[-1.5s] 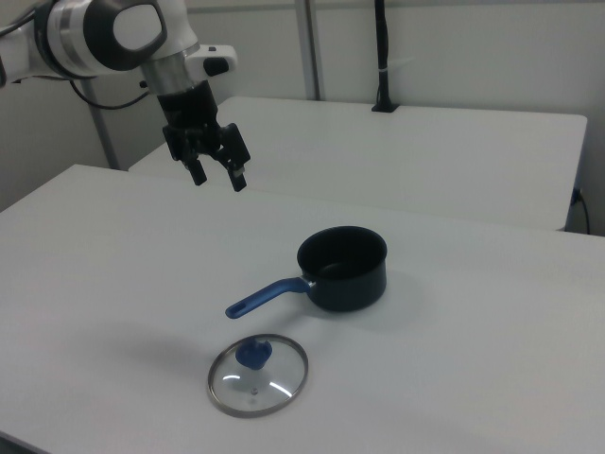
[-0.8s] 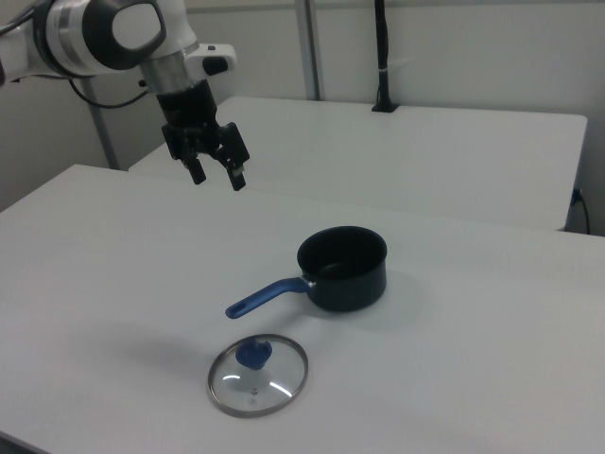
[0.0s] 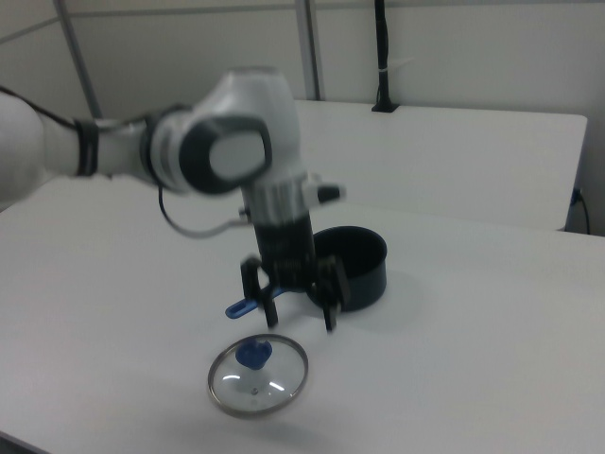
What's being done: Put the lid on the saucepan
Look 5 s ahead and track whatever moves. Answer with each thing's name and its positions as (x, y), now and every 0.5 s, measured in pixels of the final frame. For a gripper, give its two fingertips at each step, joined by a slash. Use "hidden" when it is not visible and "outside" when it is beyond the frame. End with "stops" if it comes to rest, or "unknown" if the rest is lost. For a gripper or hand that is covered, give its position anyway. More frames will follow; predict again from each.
glass lid with blue knob: (258, 375) (258, 375) (258, 375) (258, 375) (258, 375) (251, 381) (247, 384) (247, 384) (248, 385) (250, 387) (245, 384)
gripper: (329, 320)/(275, 317) (312, 381)/(262, 372) (286, 360)/(238, 346) (272, 354)/(225, 342) (276, 355)/(234, 345) (265, 357)/(242, 351) (274, 356)/(233, 344) (273, 359)/(229, 342) (270, 373)/(226, 357) (262, 378)/(232, 367) (268, 377)/(228, 362)

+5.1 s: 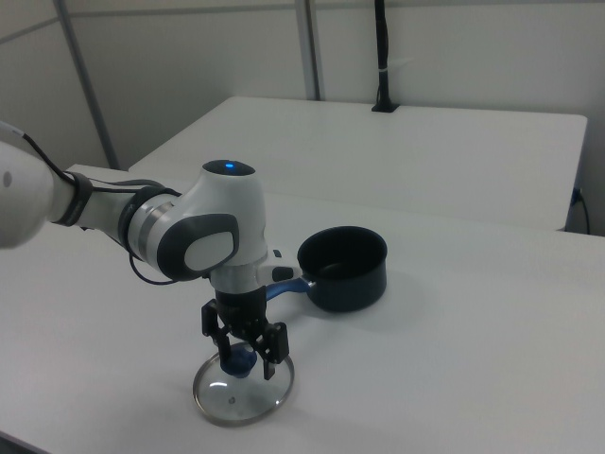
glass lid with blue knob: (243, 383) (242, 383) (242, 383) (240, 383) (238, 383) (236, 383) (275, 334) (314, 283) (333, 252) (337, 241) (337, 246)
gripper: (269, 376)/(229, 360) (268, 374)/(228, 356) (259, 369)/(221, 349) (254, 373)/(218, 355) (248, 372)/(224, 360) (248, 380)/(226, 372) (300, 373)/(277, 364) (348, 282)/(328, 275) (335, 242)/(320, 236) (348, 243)/(336, 235) (345, 248)/(333, 240)

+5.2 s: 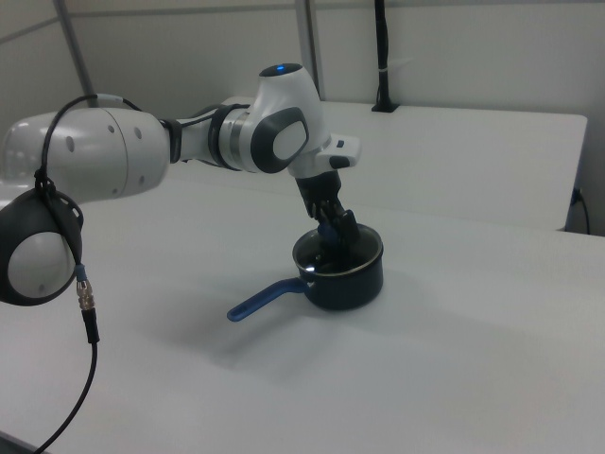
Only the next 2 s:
gripper: (347, 250)/(334, 241) (353, 246)/(330, 228) (327, 193)/(305, 173) (240, 169)/(216, 150) (231, 175)/(194, 164)

